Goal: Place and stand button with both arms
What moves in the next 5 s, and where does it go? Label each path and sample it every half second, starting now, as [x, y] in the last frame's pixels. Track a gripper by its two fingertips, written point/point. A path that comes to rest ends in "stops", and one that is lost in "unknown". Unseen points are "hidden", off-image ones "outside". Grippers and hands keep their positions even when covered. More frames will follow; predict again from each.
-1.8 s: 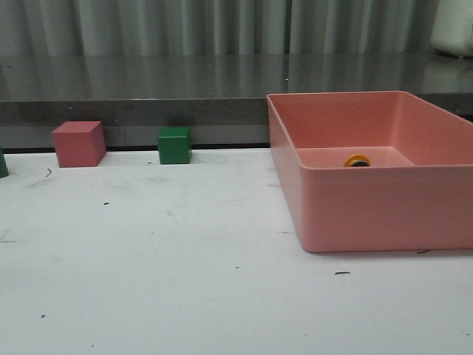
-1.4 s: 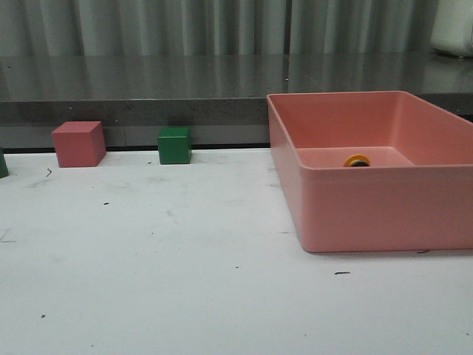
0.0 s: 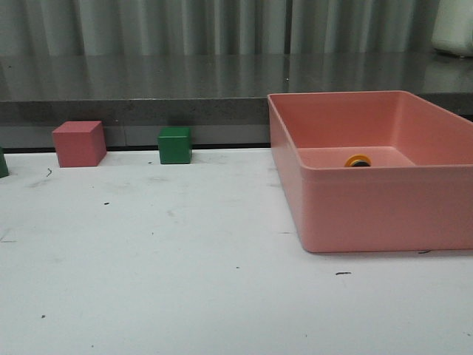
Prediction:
yellow-capped push button: [363, 179] [363, 179] [363, 179] [363, 179] [363, 179] [312, 148] [246, 108] [180, 67] [126, 159] [123, 209] [124, 217]
robot's right gripper: outside outside outside [382, 80]/[437, 86] [334, 167]/[381, 172] [342, 181]/[369, 184] [338, 90]/[366, 94] [161, 58]/[197, 64] [71, 170]/[110, 172] [103, 217]/[137, 220] [75, 166]/[130, 177]

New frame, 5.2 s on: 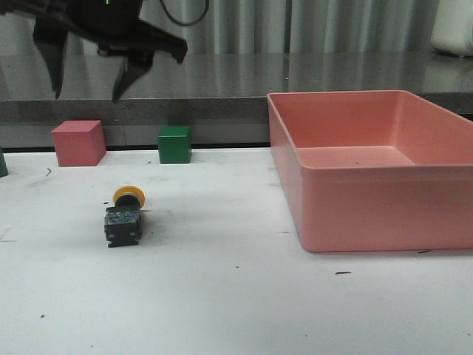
robot's left gripper: outside outside outside outside outside outside outside/[61, 31] [92, 156]/[156, 147] [108, 201]/[167, 196] [105, 220]/[154, 215] [114, 218]/[138, 216]
robot's right gripper: [57, 86]/[105, 97] [101, 28]/[101, 28] outside outside outside stops

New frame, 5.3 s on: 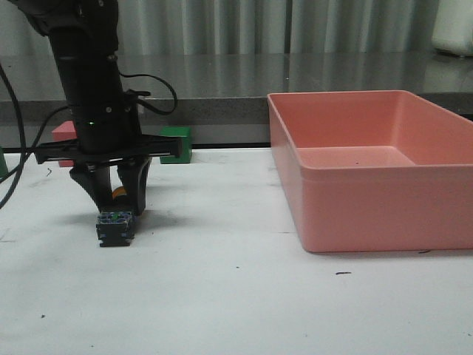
yellow-capped push button: [119, 217] [87, 174] [54, 131] [45, 123] [60, 185] [63, 206] [60, 208] stops
robot's left gripper: [113, 217]/[136, 216] [98, 138]/[120, 139] [49, 95]/[71, 93] [38, 129]/[59, 127] [60, 198]/[79, 199] [61, 198]/[84, 200] [57, 180]/[92, 183] outside/[24, 41] outside stops

